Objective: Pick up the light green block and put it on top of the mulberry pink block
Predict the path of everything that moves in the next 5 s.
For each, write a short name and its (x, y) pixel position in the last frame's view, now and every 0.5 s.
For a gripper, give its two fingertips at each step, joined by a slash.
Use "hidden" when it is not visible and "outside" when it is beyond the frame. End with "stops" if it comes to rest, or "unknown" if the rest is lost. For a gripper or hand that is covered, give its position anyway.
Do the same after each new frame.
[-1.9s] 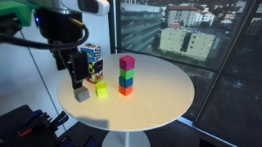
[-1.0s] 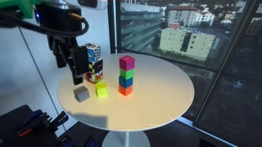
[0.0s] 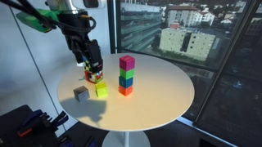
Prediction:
gripper: (94, 73)/(81, 64) (95, 78)/(83, 70) (98, 81)/(88, 74) (100, 83)/(92, 75) (101, 82)/(92, 75) (102, 84)/(94, 76) (101, 85)/(94, 78) (100, 86)/(95, 78) (102, 86)/(96, 79) (103, 87)/(98, 80) (106, 89)/(101, 81)

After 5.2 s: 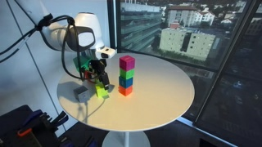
light green block: (101, 90) (101, 90) (103, 90) (105, 90) (106, 84) (107, 76) (109, 66) (112, 56) (115, 53) (118, 50) (122, 49)
gripper: (107, 89)/(102, 82) (106, 91)/(102, 84) (107, 92)/(104, 88) (109, 91)/(106, 86) (110, 85)/(107, 81) (111, 77)/(107, 74) (114, 66)/(110, 63) (117, 55)/(113, 53) (119, 49)/(114, 47) (122, 47)/(118, 45) (126, 50)/(122, 47)

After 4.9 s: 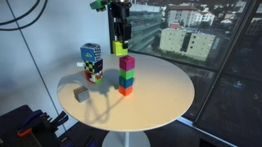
light green block: (120, 48) (125, 51) (127, 51) stops
gripper: (125, 49)/(121, 46) (130, 52)/(125, 49) (132, 52)/(128, 49) (133, 52)/(129, 49) (134, 53)/(129, 50) (133, 53)/(128, 51) (134, 53)/(127, 49) (134, 50)/(127, 46) (131, 44)/(123, 41) (122, 44)/(113, 41) (112, 51)/(103, 47)

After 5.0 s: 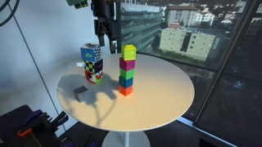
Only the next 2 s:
gripper: (112, 51)/(103, 47) (107, 56)/(95, 52) (99, 54)/(87, 50) (92, 51)/(79, 46) (87, 46)/(75, 42)

